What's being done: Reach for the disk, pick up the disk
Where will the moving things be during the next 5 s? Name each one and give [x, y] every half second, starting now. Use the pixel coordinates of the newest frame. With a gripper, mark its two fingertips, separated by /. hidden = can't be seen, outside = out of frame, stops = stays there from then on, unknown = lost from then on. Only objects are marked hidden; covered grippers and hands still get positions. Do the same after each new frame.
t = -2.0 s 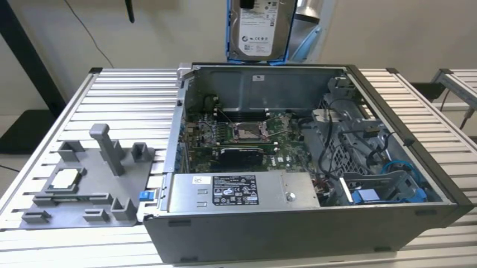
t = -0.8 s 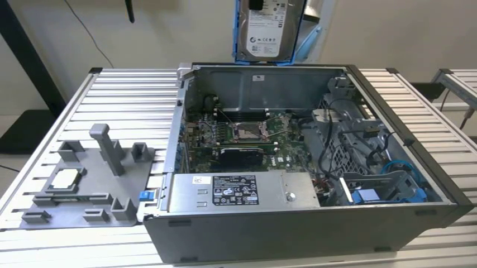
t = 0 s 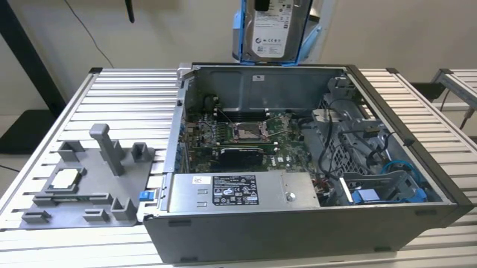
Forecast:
hard disk in blue caddy: [274, 16] [278, 17] [281, 17] [284, 18] [287, 18] [291, 19] [297, 19] [303, 20] [307, 20] [311, 21] [314, 21]
black two-finger gripper: [262, 10]/[260, 4] [265, 10]/[263, 4] [268, 11]/[267, 5] [271, 11]/[270, 6] [275, 12]/[272, 6] [279, 13]/[276, 7] [285, 13]/[282, 7] [291, 14]/[288, 8] [295, 14]/[292, 8] [299, 15]/[295, 9] [302, 16]/[298, 10]

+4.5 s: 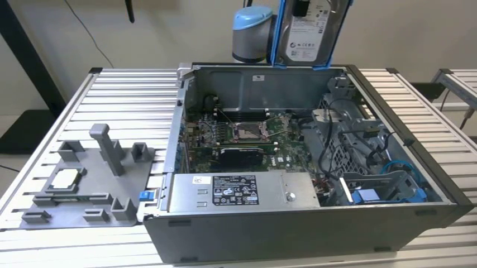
hard disk in blue caddy: [311, 21] [314, 21] [317, 22] [319, 22] [320, 22] [321, 22] [322, 22] [325, 23] [330, 23] [335, 24] [340, 24]
black two-finger gripper: [299, 15]/[295, 9] [302, 16]/[298, 10] [305, 16]/[301, 10] [308, 17]/[304, 11] [309, 17]/[305, 11] [309, 17]/[305, 11] [311, 17]/[306, 11] [314, 18]/[309, 12] [319, 18]/[314, 12] [324, 19]/[318, 13] [329, 19]/[323, 13]

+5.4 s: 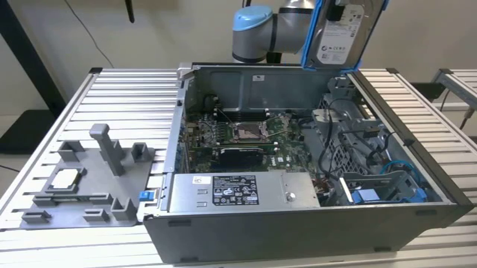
hard disk in blue caddy: [344, 25] [345, 25] [346, 25] [347, 26] [348, 26] [350, 29] [353, 33] [357, 36] [360, 41] [363, 45] [367, 49]
black two-finger gripper: [333, 19]/[327, 13] [334, 20]/[328, 14] [335, 20]/[329, 14] [337, 20]/[331, 14] [338, 21]/[332, 15] [340, 24]/[334, 18] [343, 27]/[336, 21] [346, 31]/[339, 25] [349, 35]/[342, 28] [353, 39]/[345, 32] [356, 44]/[349, 36]

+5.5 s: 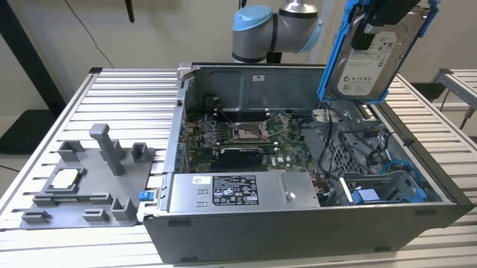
hard disk in blue caddy: [370, 53] [371, 54] [372, 56] [373, 57] [374, 59] [376, 61] [378, 63] [379, 65] [381, 68] [384, 71] [386, 75]
black two-finger gripper: [359, 48]/[352, 40] [360, 49]/[353, 41] [361, 50]/[354, 43] [362, 52]/[354, 44] [363, 53]/[355, 45] [365, 56]/[357, 47] [367, 58]/[359, 50] [368, 60]/[360, 52] [370, 63]/[362, 54] [373, 66]/[364, 58] [375, 70]/[367, 61]

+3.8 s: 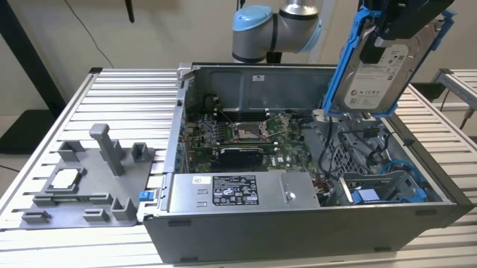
hard disk in blue caddy: [380, 66] [383, 70] [385, 73] [388, 77] [390, 80] [394, 86] [398, 92] [402, 98] [402, 101] stops
black two-finger gripper: [369, 61]/[361, 53] [372, 65]/[363, 56] [374, 68]/[366, 60] [377, 72]/[368, 63] [380, 76]/[371, 66] [383, 81]/[374, 71] [388, 88]/[378, 77] [392, 94]/[382, 83] [393, 98]/[383, 87] stops

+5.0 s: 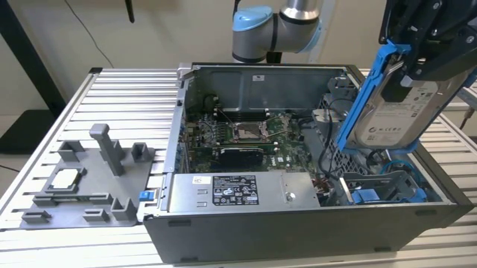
hard disk in blue caddy: [402, 103] [402, 104] [401, 105] [400, 106] [399, 108] [398, 111] [397, 113] [396, 115] [398, 118] [401, 123] [404, 127]
black two-finger gripper: [392, 100]/[382, 89] [391, 101]/[382, 91] [391, 103]/[381, 92] [390, 104]/[380, 94] [389, 106]/[379, 96] [388, 108]/[378, 98] [387, 110]/[378, 99] [386, 112]/[377, 101] [387, 116]/[378, 105] [390, 121]/[381, 109] [393, 126]/[384, 114]

